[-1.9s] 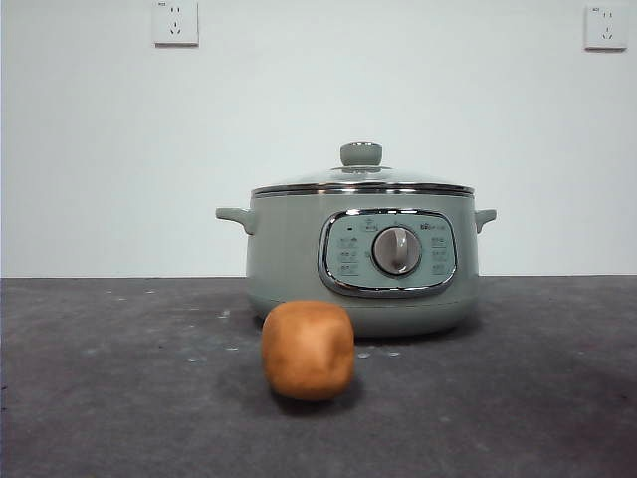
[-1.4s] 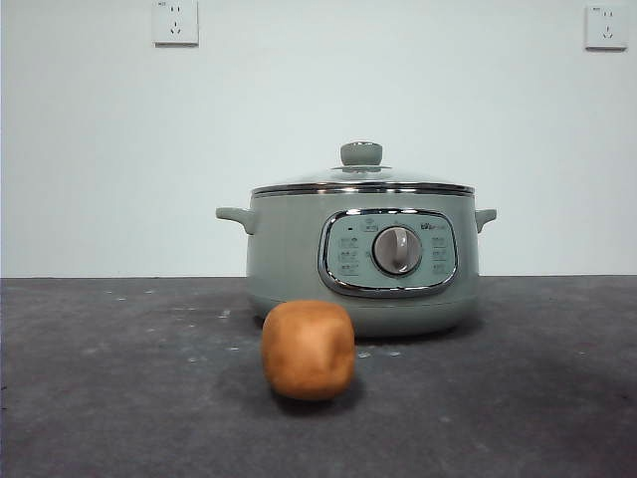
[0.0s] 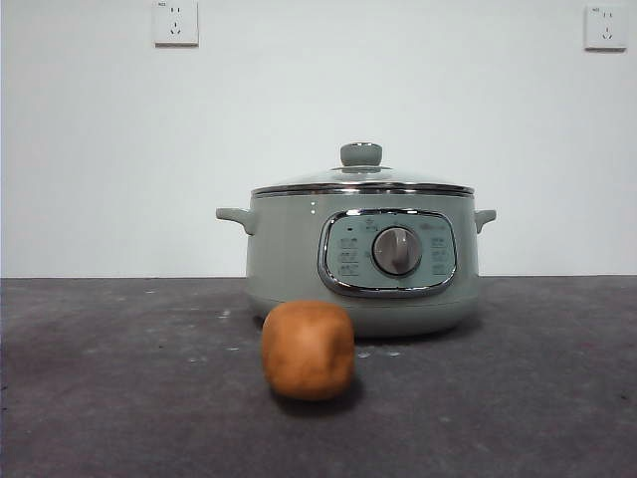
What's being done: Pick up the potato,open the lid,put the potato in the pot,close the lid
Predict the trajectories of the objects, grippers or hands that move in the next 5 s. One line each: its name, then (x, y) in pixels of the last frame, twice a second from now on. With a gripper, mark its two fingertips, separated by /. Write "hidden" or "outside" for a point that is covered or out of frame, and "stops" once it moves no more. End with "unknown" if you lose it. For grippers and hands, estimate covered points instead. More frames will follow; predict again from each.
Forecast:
orange-brown potato: (308, 351) (308, 351) (308, 351) (308, 351) (308, 351) (308, 351) (306, 349) (352, 209) (427, 2) hidden hidden
left gripper: outside outside outside outside outside outside outside outside outside (280, 71)/(334, 56) (328, 148)/(387, 138)
right gripper: outside outside outside outside (420, 54)/(508, 88) (267, 199)/(386, 240) (241, 357)/(364, 352) (308, 215)/(399, 210) (386, 0)/(476, 12) outside outside

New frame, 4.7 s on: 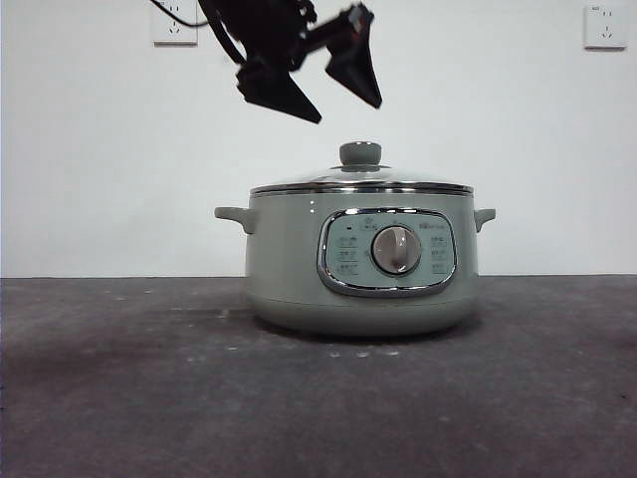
orange-brown potato: hidden hidden hidden hidden hidden hidden (373, 78) (347, 206) hidden hidden hidden
glass pot lid with green knob: (361, 175) (361, 175) (361, 175) (356, 166) (289, 39) (158, 6) (98, 4) (65, 0) (62, 0) (63, 0) (127, 16)
left gripper: (320, 122)/(379, 107) (333, 164)/(391, 157) (347, 160)/(384, 156) (341, 151)/(378, 147) (281, 20)/(321, 9) outside outside outside outside outside outside
right gripper: outside outside outside outside outside outside (345, 78)/(397, 86) (322, 223)/(367, 220) (324, 225)/(381, 228) (324, 112)/(392, 126) outside

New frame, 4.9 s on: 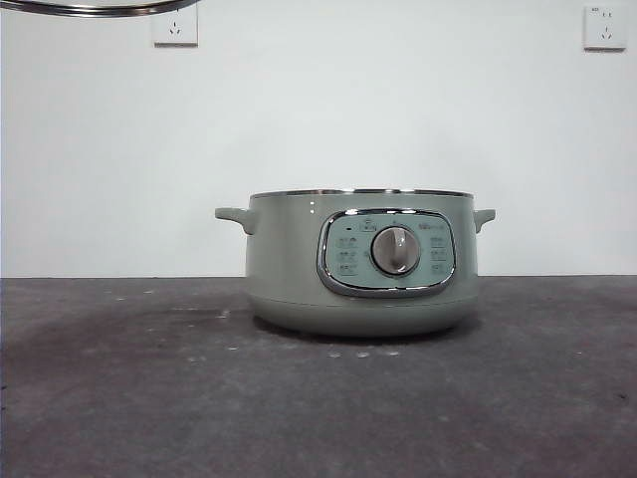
glass pot lid with green knob: (92, 0) (215, 56) (334, 113) (357, 161) (361, 174) stops
left gripper: outside outside (318, 89)/(355, 81) (341, 140)/(378, 134) (346, 159)/(383, 154) (344, 162)/(385, 156) (341, 163)/(386, 156) outside outside outside outside

